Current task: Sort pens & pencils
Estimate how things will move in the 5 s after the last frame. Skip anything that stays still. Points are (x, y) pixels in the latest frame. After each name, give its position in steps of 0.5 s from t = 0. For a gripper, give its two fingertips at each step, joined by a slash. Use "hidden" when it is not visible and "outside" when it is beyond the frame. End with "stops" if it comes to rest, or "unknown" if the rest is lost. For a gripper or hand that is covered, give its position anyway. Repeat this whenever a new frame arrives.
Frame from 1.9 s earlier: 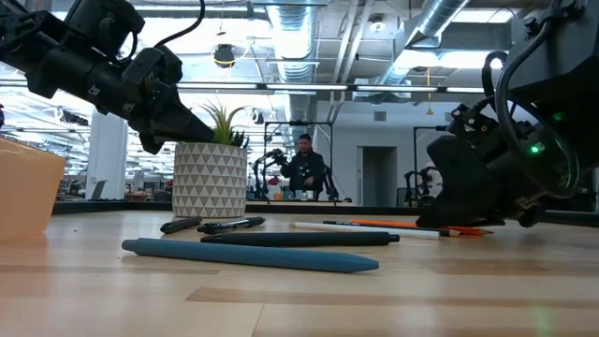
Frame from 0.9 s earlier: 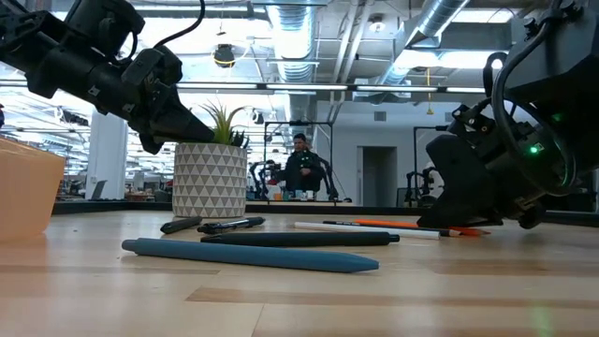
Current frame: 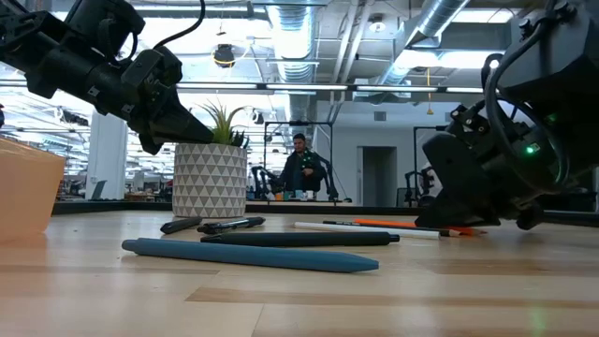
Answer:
orange pencil: (419, 227) (404, 177) (391, 139) (437, 100) (522, 56) (591, 21) hidden hidden hidden hidden hidden
robot's left gripper: (213, 138)/(213, 137) (211, 141)/(211, 140) (211, 142)/(211, 140) (211, 142)/(211, 140) (211, 142)/(211, 140) (209, 145)/(209, 144) (216, 133)/(217, 131) (219, 125)/(220, 123) stops
robot's right gripper: (418, 223)/(421, 224) (399, 181)/(402, 183) (386, 127)/(389, 129) (397, 77)/(399, 81) (500, 26)/(496, 34) outside outside outside outside outside outside

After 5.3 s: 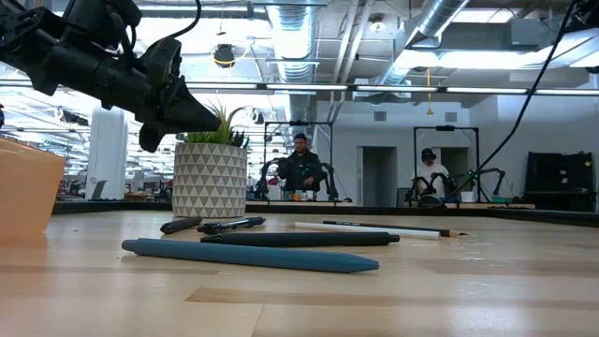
robot's right gripper: outside outside (477, 87)/(477, 91) (435, 155)/(438, 156) (416, 170)/(420, 172) (417, 183)/(420, 184) (408, 227)/(412, 226) (405, 228)/(409, 227) stops

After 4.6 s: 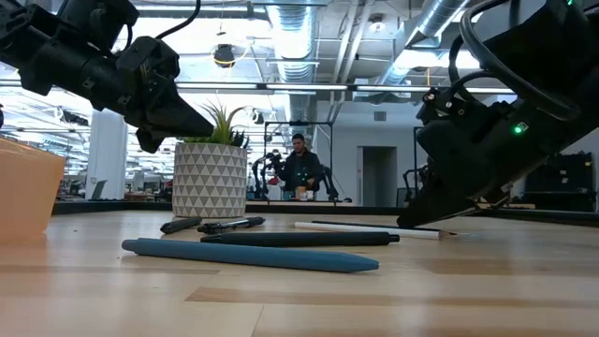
black pencil: (384, 227) (384, 227) (384, 227) (380, 227) (379, 227) (378, 221) (373, 166) (372, 132) (372, 110) (389, 81) (410, 49)
robot's left gripper: (212, 131)/(213, 129) (212, 132)/(212, 130) (210, 135)/(210, 133) (210, 135)/(211, 133) (210, 136)/(210, 135) (208, 139)/(209, 137) (207, 141)/(208, 139) (206, 143)/(206, 142) (206, 143)/(207, 141) (205, 145)/(205, 143) (204, 147)/(204, 146)
robot's right gripper: (405, 226)/(405, 226) (405, 228)/(408, 229) (402, 232)/(406, 232) (401, 238)/(405, 238) (401, 236)/(403, 236) (396, 227)/(399, 227) (382, 165)/(385, 165) (391, 128)/(393, 129) (392, 103)/(394, 105) (391, 96)/(393, 98) (425, 44)/(424, 47)

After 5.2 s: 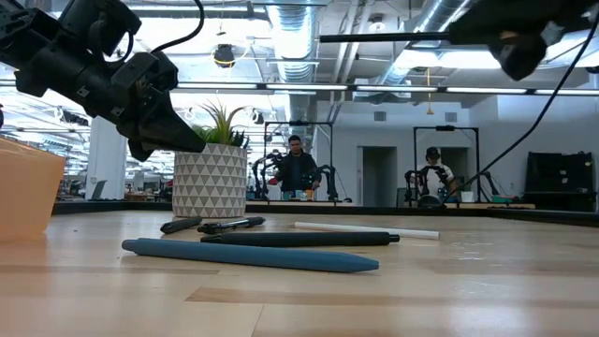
black pencil: (418, 36) (524, 28) (587, 23) hidden hidden hidden hidden hidden hidden hidden hidden
robot's left gripper: (204, 147)/(204, 146) (204, 147)/(204, 145) (212, 131)/(213, 129) (213, 129)/(214, 127) (213, 129)/(214, 127) (213, 131)/(213, 128) (213, 131)/(213, 128) (213, 131)/(213, 128) (217, 122)/(217, 119) (216, 111)/(216, 109) (198, 140)/(198, 137)
robot's right gripper: (453, 33)/(451, 38) (558, 16)/(552, 22) outside outside outside outside outside outside outside/(596, 96) (446, 97)/(448, 101) (414, 144)/(419, 144)

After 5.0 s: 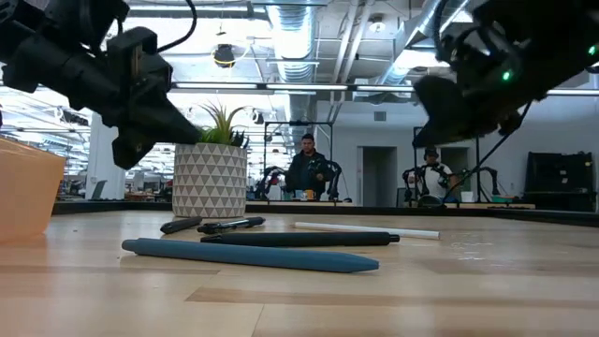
robot's left gripper: (198, 140)/(198, 137) (206, 132)/(207, 128) (189, 155)/(191, 147) (190, 159)/(195, 149) (183, 158)/(180, 152) (200, 126)/(191, 125) (200, 182)/(200, 178) (192, 194)/(196, 188) (182, 180)/(188, 173) (168, 198)/(177, 192) (180, 193)/(188, 191)
robot's right gripper: (414, 144)/(419, 144) (410, 150)/(415, 150) (405, 146)/(410, 146) (404, 149)/(409, 148) (364, 141)/(367, 142) (352, 106)/(350, 111) (339, 118)/(342, 121) (340, 121)/(343, 124) (345, 133)/(349, 135) stops

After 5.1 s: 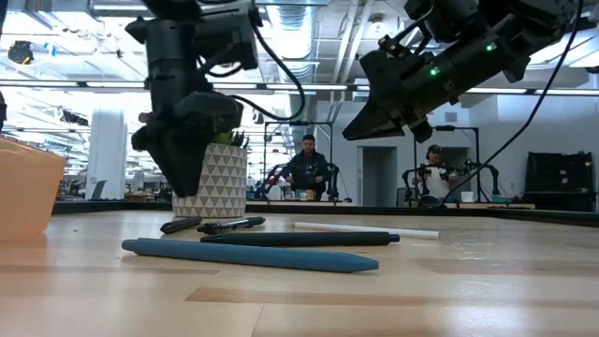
robot's left gripper: (183, 197)/(190, 195) (201, 193)/(211, 190) (209, 189)/(218, 185) (192, 191)/(203, 189) (186, 191)/(202, 189) (186, 193)/(204, 191) (174, 205)/(192, 205) (193, 212)/(211, 210) (185, 211)/(202, 210) (185, 208)/(202, 208) (180, 236)/(197, 238)
robot's right gripper: (346, 133)/(349, 136) (346, 135)/(350, 137) (346, 134)/(350, 136) (347, 135)/(350, 137) (348, 138)/(351, 140) (355, 129)/(358, 131) (359, 122)/(362, 124) stops

